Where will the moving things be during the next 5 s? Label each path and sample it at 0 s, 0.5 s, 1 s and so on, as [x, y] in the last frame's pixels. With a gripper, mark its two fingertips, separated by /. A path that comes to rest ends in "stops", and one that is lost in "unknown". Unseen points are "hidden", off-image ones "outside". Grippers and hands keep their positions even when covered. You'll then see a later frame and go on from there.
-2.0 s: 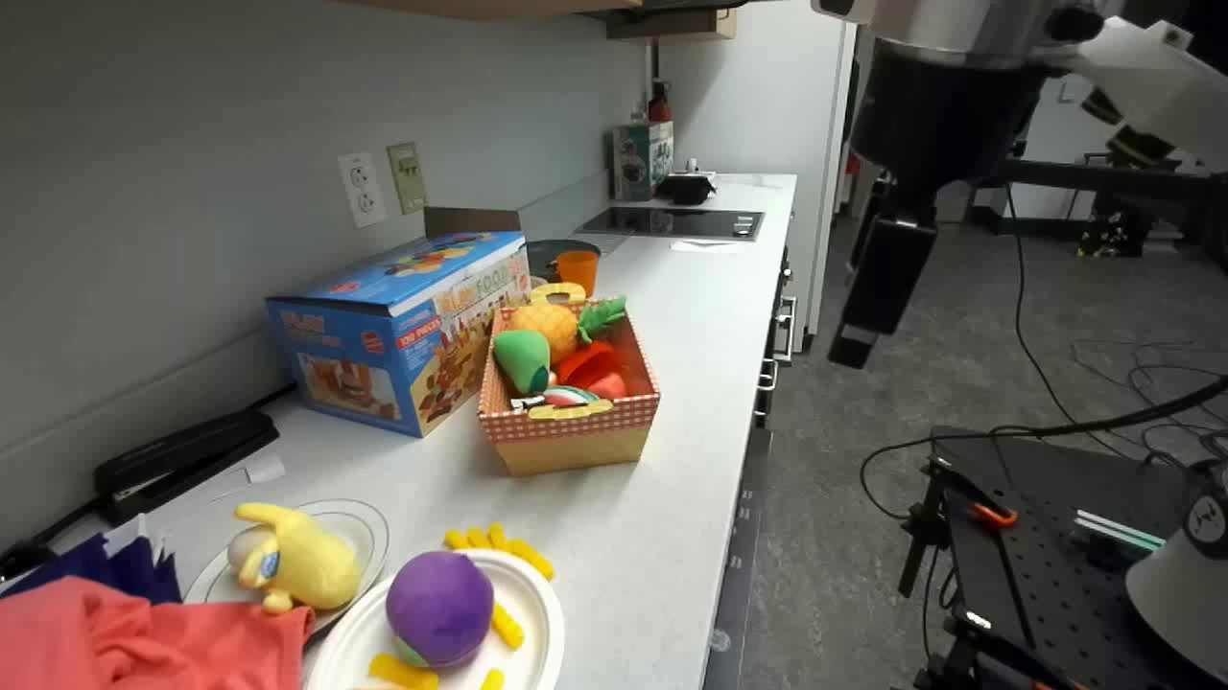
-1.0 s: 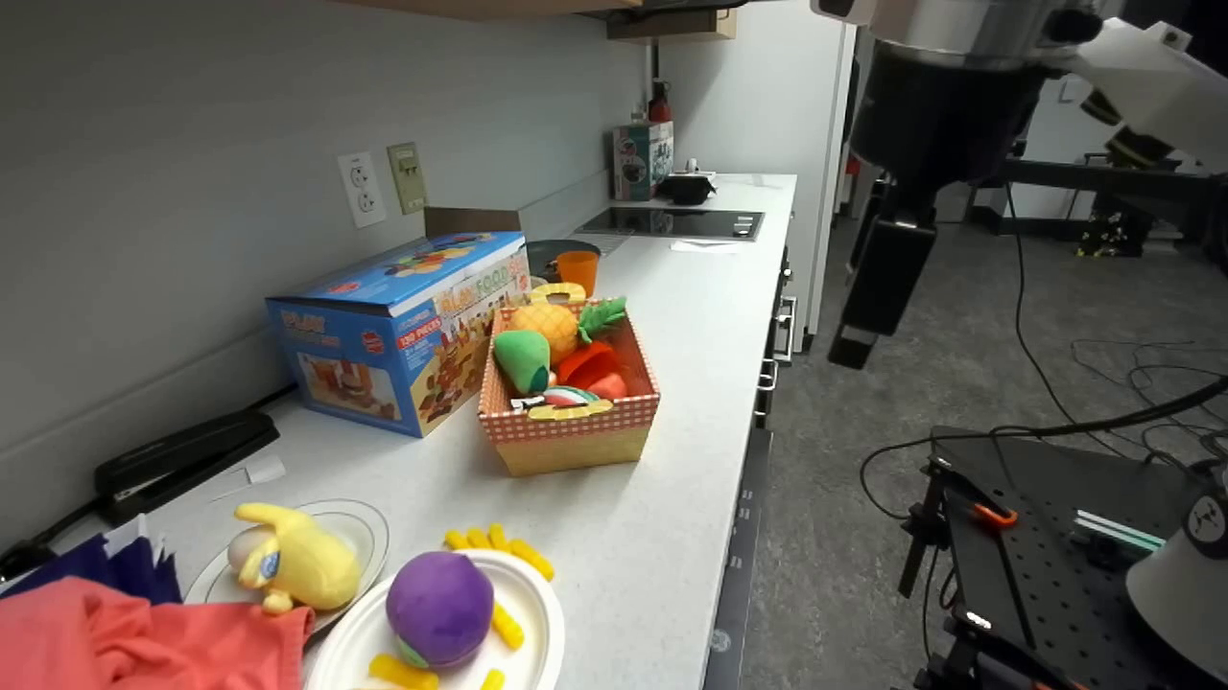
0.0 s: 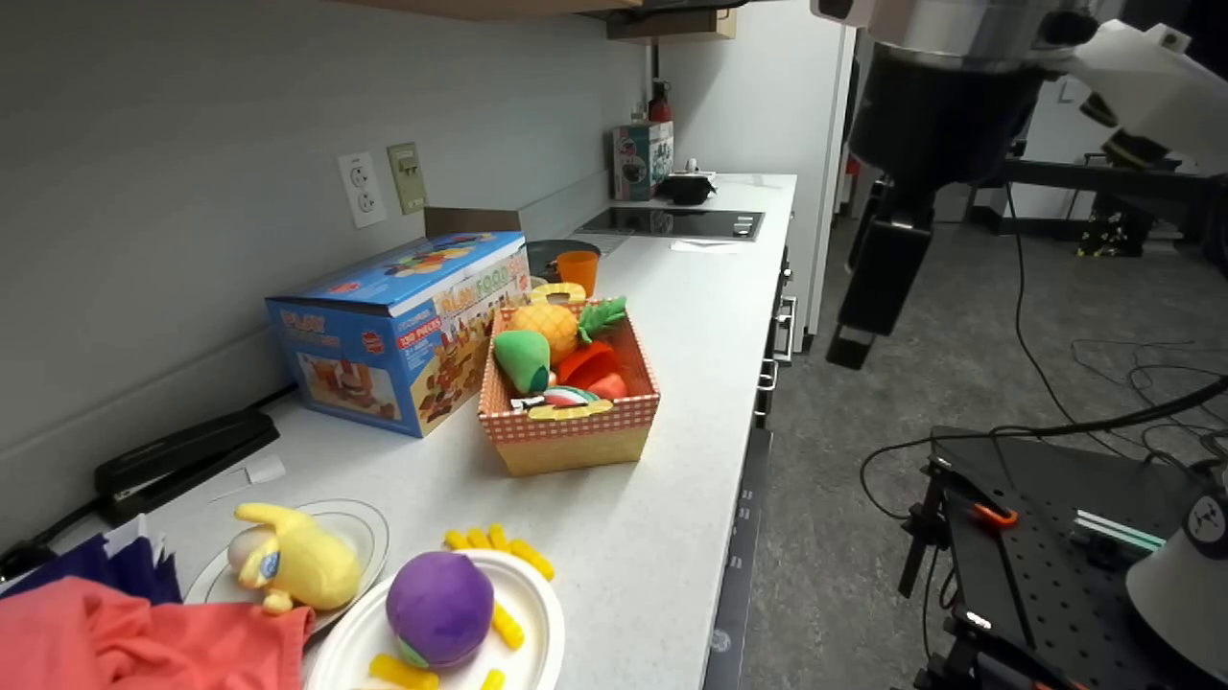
black robot gripper: [844, 362]/[856, 270] [817, 318]/[840, 237] [816, 314]/[838, 234] [792, 250]/[826, 182] [769, 186]/[814, 131] [754, 151]/[807, 103] [736, 136]/[791, 91] [706, 106]/[763, 69] [692, 85]/[751, 52] outside outside

